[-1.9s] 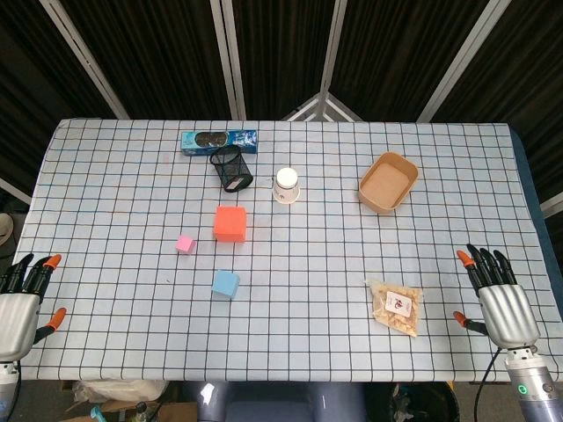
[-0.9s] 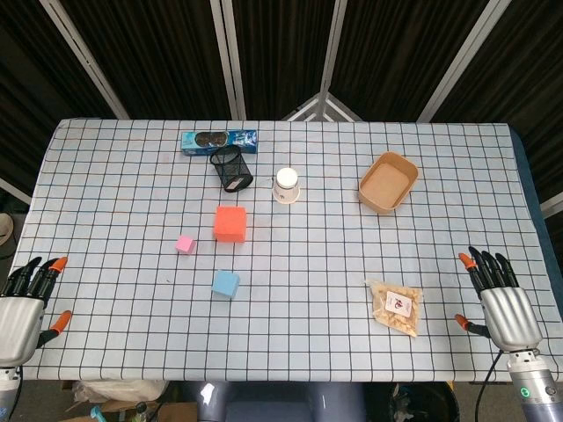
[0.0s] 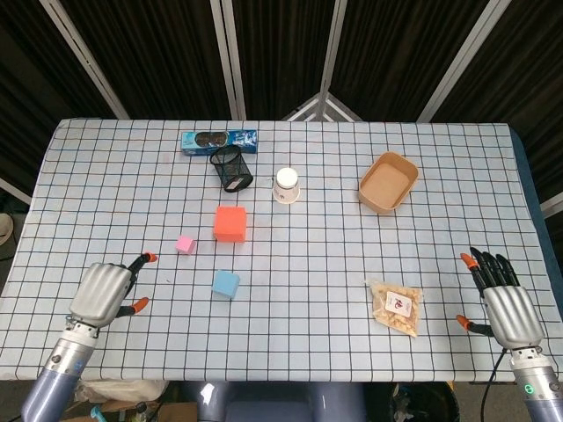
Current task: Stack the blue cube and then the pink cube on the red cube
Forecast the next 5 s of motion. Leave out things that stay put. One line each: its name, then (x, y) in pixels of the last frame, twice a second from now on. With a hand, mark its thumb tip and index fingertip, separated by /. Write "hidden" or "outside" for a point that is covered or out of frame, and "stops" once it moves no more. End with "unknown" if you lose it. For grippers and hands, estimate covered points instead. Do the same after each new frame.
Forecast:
blue cube: (226, 284) (226, 284) (226, 284) (226, 284) (226, 284) (226, 284) (226, 283) (224, 277) (219, 254) (211, 221) (219, 215)
left robot hand: (147, 300)/(156, 258) (197, 295)/(210, 253) (212, 290)/(223, 254) (215, 295)/(228, 259) (217, 298)/(231, 264) (219, 297)/(231, 268) (220, 295)/(231, 269) (218, 288)/(228, 263) (214, 266)/(220, 239) (208, 233)/(209, 206) (216, 226)/(218, 199)

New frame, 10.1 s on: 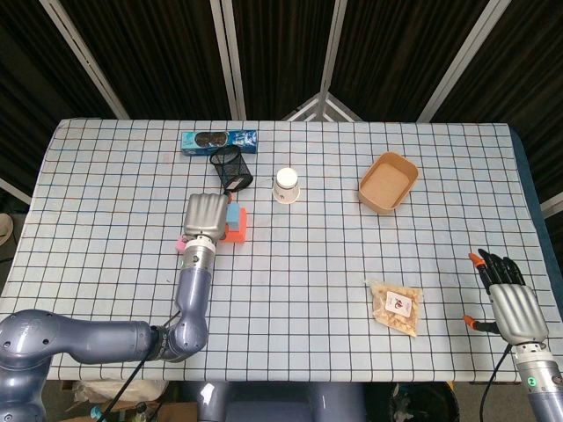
left robot hand: (227, 228)/(230, 200) (226, 227)/(229, 199) (222, 233)/(227, 197) (215, 229)/(220, 191) (157, 251)/(163, 215) (164, 259)/(170, 227) (178, 257)/(186, 228) (177, 254)/(186, 228) (175, 252)/(186, 227) (180, 253)/(190, 230) (181, 255)/(191, 233)

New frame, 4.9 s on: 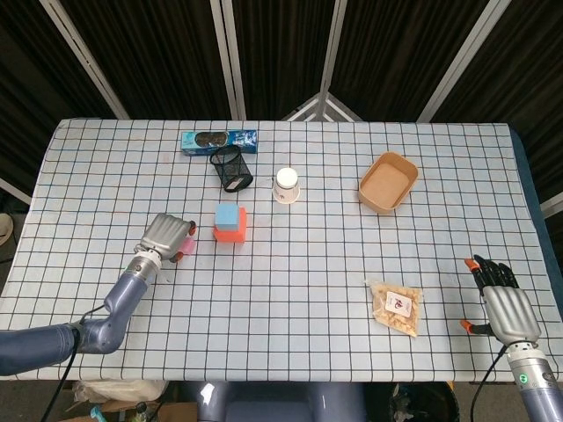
pink cube: (186, 245) (186, 245) (186, 245) (185, 244) (186, 235) (197, 212) (210, 205) (217, 204) (218, 207) (222, 209) (223, 210)
left robot hand: (181, 255)/(192, 233) (181, 255)/(190, 235) (181, 254)/(189, 236) (180, 252)/(187, 234) (182, 244)/(189, 226) (194, 223)/(197, 202) (208, 216)/(208, 195) (215, 214)/(216, 194) (217, 216)/(218, 196) (221, 218)/(223, 198) (222, 220)/(224, 199)

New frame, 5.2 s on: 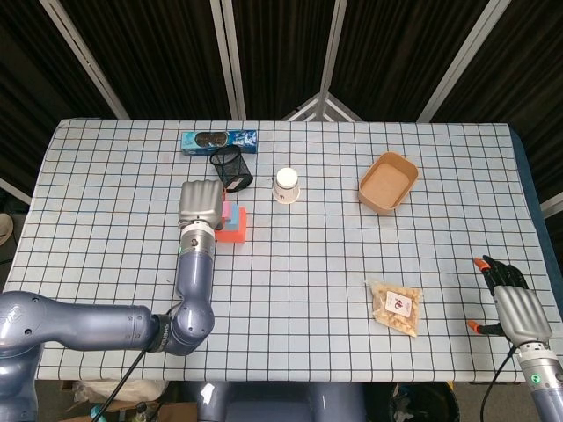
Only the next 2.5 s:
left robot hand: (222, 220)/(223, 200) (222, 220)/(224, 200) (223, 221)/(226, 199) (223, 221)/(227, 193) (202, 208)/(204, 180) (147, 232)/(149, 179)

